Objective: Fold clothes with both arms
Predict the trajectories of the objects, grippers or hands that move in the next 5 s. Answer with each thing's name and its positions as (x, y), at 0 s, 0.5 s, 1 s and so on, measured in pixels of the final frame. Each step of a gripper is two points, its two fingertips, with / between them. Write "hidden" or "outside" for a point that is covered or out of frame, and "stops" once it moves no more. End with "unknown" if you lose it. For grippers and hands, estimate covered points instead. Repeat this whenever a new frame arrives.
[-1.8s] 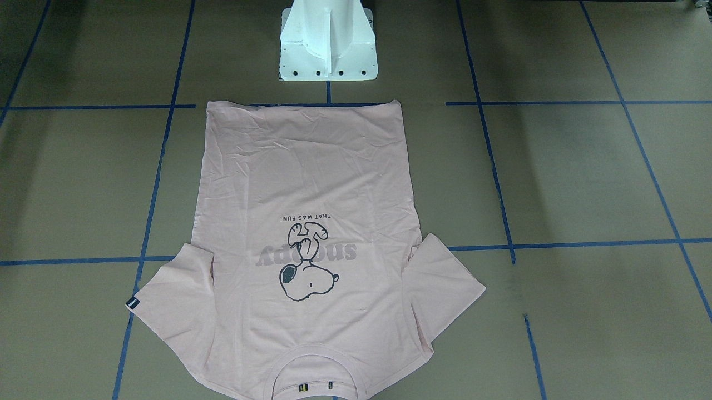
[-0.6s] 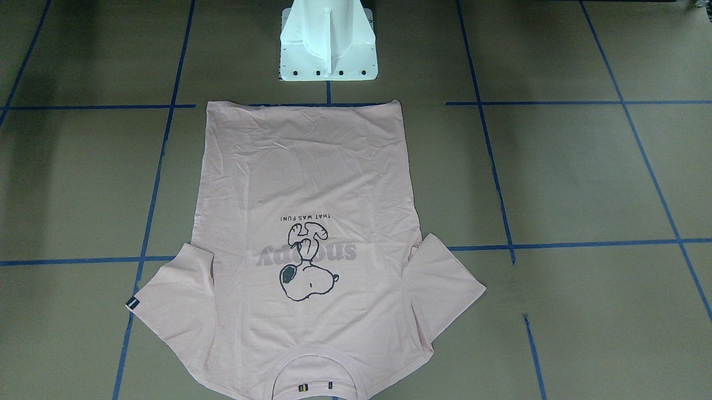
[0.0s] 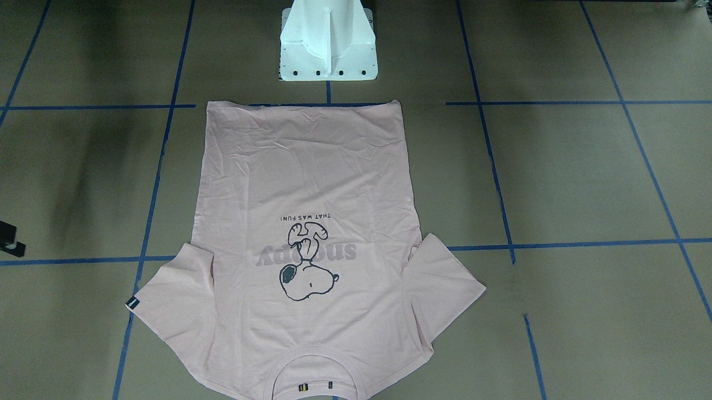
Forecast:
robot's left gripper: outside outside outside outside outside outside outside outside outside outside (708, 238)/(656, 227)
robot's right gripper: (27, 259)/outside (112, 293)/(64, 303) (142, 299)/(97, 307) (152, 298)/(109, 306) (154, 301)/(115, 308) (151, 304)/(122, 309) (144, 309)/(143, 309) (182, 302)/(181, 302) (245, 291)/(244, 292) (261, 299)/(244, 304) (285, 280)/(241, 288)

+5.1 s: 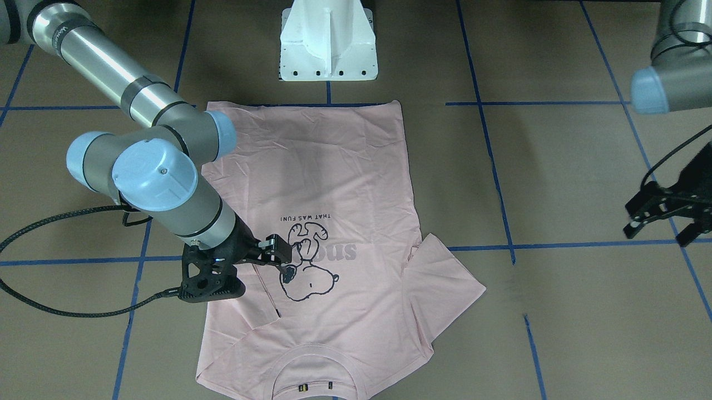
robot's left gripper: (684, 243)/(634, 235) (546, 259)/(504, 262) (506, 282)/(467, 290) (495, 289)/(458, 297) (490, 290)/(457, 296) (481, 291)/(459, 296) (468, 297)/(468, 297) (442, 293)/(442, 293) (385, 298)/(385, 299) (366, 300)/(360, 301) (385, 269)/(351, 274)
robot's right gripper: (285, 272)/(240, 279) (226, 238)/(175, 236) (169, 239)/(116, 240) (162, 240)/(109, 241) (162, 240)/(109, 241) (162, 239)/(109, 241) (161, 240)/(108, 242) (159, 241)/(106, 242) (157, 242)/(105, 242) (158, 242)/(106, 243) (164, 226)/(113, 228)

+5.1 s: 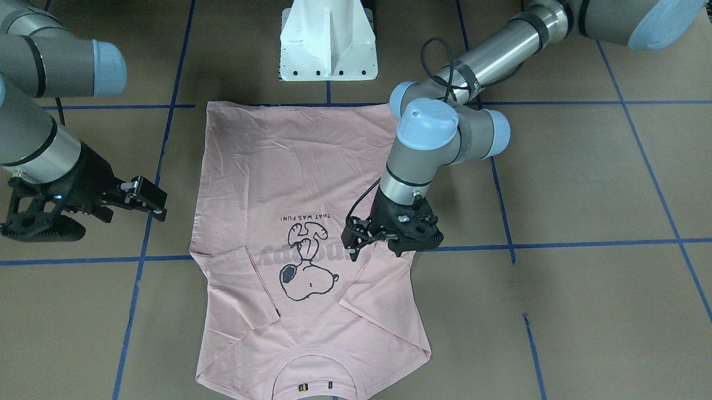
robot's left gripper: (393, 258)/(355, 261) (448, 197)/(408, 194) (475, 167)/(436, 162) (474, 165)/(434, 160) (472, 165)/(433, 160) (472, 164)/(432, 159) (471, 164)/(432, 159) (472, 165)/(433, 160) (444, 146)/(409, 146) (414, 110)/(384, 119) (413, 105)/(385, 115)
robot's right gripper: (164, 217)/(114, 219) (189, 146)/(146, 145) (221, 121)/(185, 120) (227, 117)/(193, 115) (233, 114)/(200, 112) (234, 112)/(203, 110) (228, 112)/(211, 112) (223, 110)/(222, 110) (227, 105)/(226, 105) stops

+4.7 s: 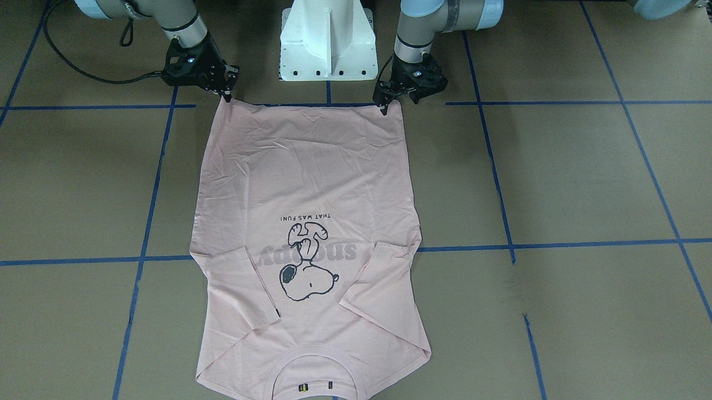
pink Snoopy T-shirt: (308, 256) (308, 256) (308, 256) (308, 256) (312, 241) (317, 220) (319, 210) (319, 202) (323, 219) (326, 238) (324, 247)
robot's left gripper: (413, 105)/(384, 115) (412, 105)/(385, 115) (406, 108)/(385, 116) (393, 112)/(393, 113) (392, 104)/(392, 104) (397, 76)/(397, 76) (396, 47)/(395, 48) (403, 67)/(403, 67) (429, 120)/(429, 121) (450, 199)/(450, 199) (458, 253)/(458, 253)
robot's right gripper: (229, 102)/(228, 102) (230, 102)/(229, 102) (229, 101)/(228, 101) (229, 101)/(228, 101) (227, 97)/(226, 97) (229, 73)/(228, 73) (227, 41)/(226, 41) (227, 65)/(226, 65) (216, 143)/(215, 144) (217, 222)/(216, 222) (196, 282)/(195, 282)

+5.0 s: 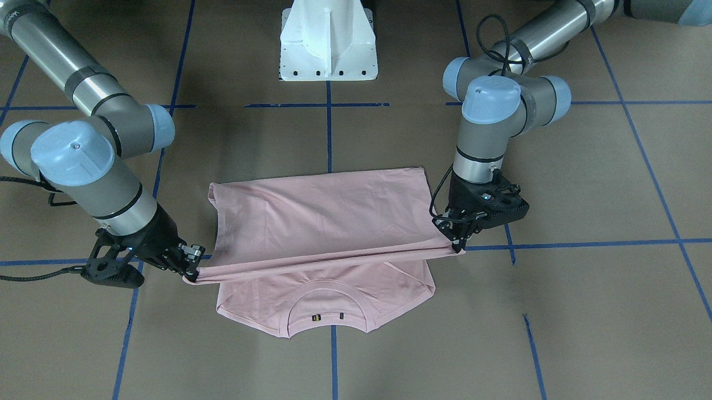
pink Snoopy T-shirt: (324, 247) (324, 248) (324, 250) (324, 250) (326, 251) (326, 251) (326, 251) (326, 251) (326, 251) (323, 246) (305, 219)
robot's left gripper: (458, 251)/(458, 251) (456, 269)/(455, 269) (451, 279)/(450, 279) (444, 278)/(444, 278) (453, 274)/(436, 280) (463, 266)/(425, 279) (460, 263)/(422, 275) (457, 261)/(420, 273) (455, 259)/(418, 271) stops
robot's right gripper: (197, 279)/(196, 279) (198, 298)/(196, 297) (206, 304)/(205, 304) (214, 300)/(213, 299) (229, 293)/(209, 292) (235, 251)/(195, 252) (230, 202)/(194, 202) (239, 206)/(204, 205) (239, 206)/(210, 206) (230, 201)/(228, 201) (216, 162)/(215, 162)

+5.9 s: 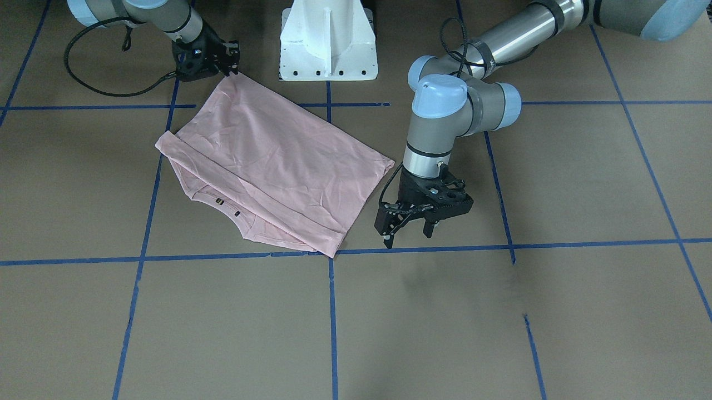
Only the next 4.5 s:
pink Snoopy T-shirt: (274, 170) (274, 170) (274, 170) (274, 170) (275, 171) (282, 176) (290, 181) (306, 200) (318, 219) (319, 235)
robot's left gripper: (425, 238)/(389, 248) (407, 194)/(372, 203) (401, 167)/(368, 178) (397, 165)/(367, 176) (390, 171)/(374, 177) (383, 176)/(382, 176) (399, 194)/(397, 195) (406, 240)/(404, 241) (405, 287)/(403, 288) (386, 322)/(384, 323)
robot's right gripper: (238, 73)/(231, 75) (268, 73)/(238, 83) (273, 85)/(239, 97) (273, 87)/(240, 100) stops

